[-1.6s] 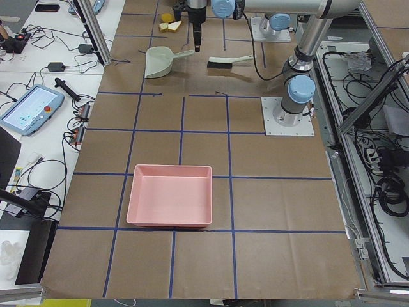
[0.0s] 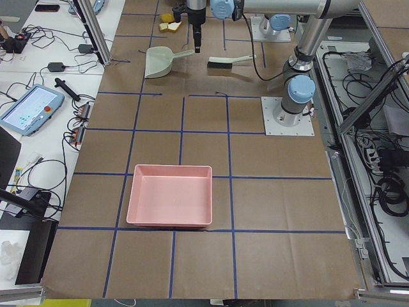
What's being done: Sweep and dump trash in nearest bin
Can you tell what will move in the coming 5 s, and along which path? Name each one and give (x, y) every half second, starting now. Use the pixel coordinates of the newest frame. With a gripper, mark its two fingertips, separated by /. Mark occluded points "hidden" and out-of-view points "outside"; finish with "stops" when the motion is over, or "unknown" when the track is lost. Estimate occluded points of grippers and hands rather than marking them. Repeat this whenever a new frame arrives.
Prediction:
robot's left gripper: (198, 53)/(197, 42) (203, 49)/(203, 38) (217, 44)/(218, 33) (225, 46)/(226, 36) (236, 51)/(236, 40) (240, 57)/(240, 46) (241, 59)/(241, 49) (243, 63)/(243, 53) (244, 64)/(244, 54) stops

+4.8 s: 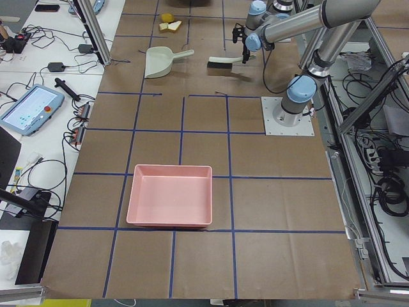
pale green hand brush with black bristles: (228, 61) (228, 61) (227, 58) (222, 56) (214, 57) (205, 57) (201, 61) (199, 65) (197, 67) stops
robot's left gripper: (244, 64)/(244, 56) (246, 63)/(246, 57) (247, 61)/(247, 58) (243, 54)/(244, 51) (235, 50)/(234, 47) (227, 54)/(226, 51) (221, 59)/(220, 56) (223, 63)/(222, 60) (219, 65)/(219, 61) (217, 66)/(216, 62) (216, 67)/(216, 64)
robot's right gripper: outside outside outside outside outside outside outside (191, 7)/outside (190, 17)/(190, 8) (184, 30)/(183, 21) (181, 47)/(180, 37)

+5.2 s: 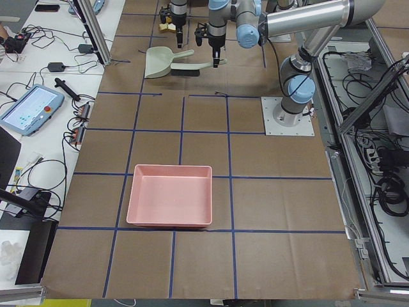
pale green dustpan: (162, 61) (162, 61) (162, 61) (162, 61) (162, 61) (161, 58) (160, 54) (160, 42) (161, 25) hidden hidden
robot's right gripper: (180, 51)/(180, 42) (182, 56)/(182, 46) (181, 63)/(180, 53) (181, 63)/(181, 53) (182, 62)/(182, 54) (183, 58)/(183, 55) (181, 52)/(181, 49) (181, 37)/(181, 33) (184, 15)/(183, 12) outside outside

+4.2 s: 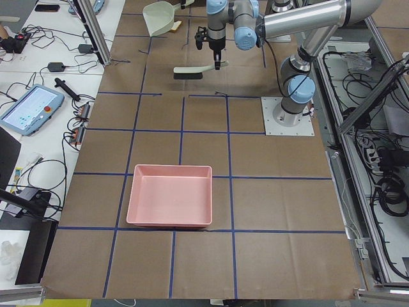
pale green hand brush with black bristles: (196, 70) (195, 67) (193, 63) (192, 59) (189, 50) (186, 39) (183, 29) (180, 27) (178, 25) (176, 25) (175, 27)
pale green dustpan: (162, 17) hidden hidden hidden hidden hidden (167, 4) (167, 6) stops
robot's left gripper: (218, 70)/(218, 66) (218, 69)/(218, 65) (217, 67)/(217, 64) (213, 60)/(214, 57) (209, 50)/(210, 47) (204, 39)/(205, 36) (201, 31)/(201, 28) (199, 24)/(199, 21) (194, 24)/(194, 22) (189, 27)/(189, 24) (190, 28)/(190, 26)
robot's right gripper: (185, 4)/(183, 0) outside outside outside outside outside outside outside outside stops

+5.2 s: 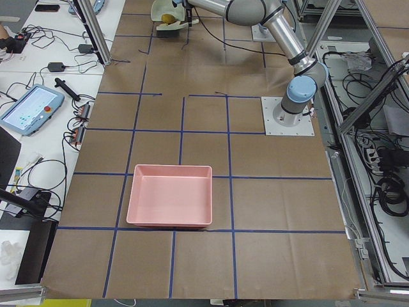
pale green hand brush with black bristles: (174, 28) (176, 23) (178, 18) (179, 13) (180, 13) (180, 14) (184, 19) (197, 30) (209, 41) (218, 50) (223, 55)
pale green dustpan: (168, 9) (168, 9) (168, 9) (168, 9) (168, 9) (168, 9) (168, 9) (168, 8) (169, 7) (172, 3) (176, 0)
round yellow-orange food piece: (169, 19) (171, 13) (173, 7) (170, 3) (169, 2) (168, 3) (168, 4) (169, 3) (169, 2) hidden hidden
small yellow sponge piece: (163, 26) hidden hidden (164, 12) (164, 11) (164, 11) (164, 11) (164, 10) (165, 9) (168, 3) hidden
pale bread piece: (174, 24) (176, 19) (177, 13) (177, 8) (177, 7) (177, 8) (177, 9) (177, 8) (178, 8) (181, 3) hidden
robot's left gripper: (191, 28)/(190, 25) (193, 25)/(193, 22) (195, 19)/(195, 16) (198, 11)/(198, 8) (197, 11)/(198, 8) (198, 13)/(198, 10) (201, 18)/(201, 15) (215, 29)/(214, 26) (229, 38)/(228, 36) (240, 49)/(239, 46) (243, 55)/(243, 52)

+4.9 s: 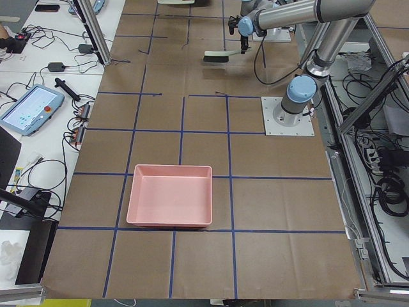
pale green hand brush with black bristles: (223, 55) (225, 56) (228, 57) (230, 58) (231, 59) (232, 60) stops
robot's left gripper: (243, 55)/(242, 52) (244, 57)/(243, 54) (247, 57)/(247, 54) (249, 57)/(249, 54) (251, 58)/(251, 55) (252, 60)/(252, 56) (253, 61)/(252, 58) (252, 61)/(252, 58) (252, 63)/(251, 56) (243, 55)/(242, 45) (227, 51)/(229, 40)

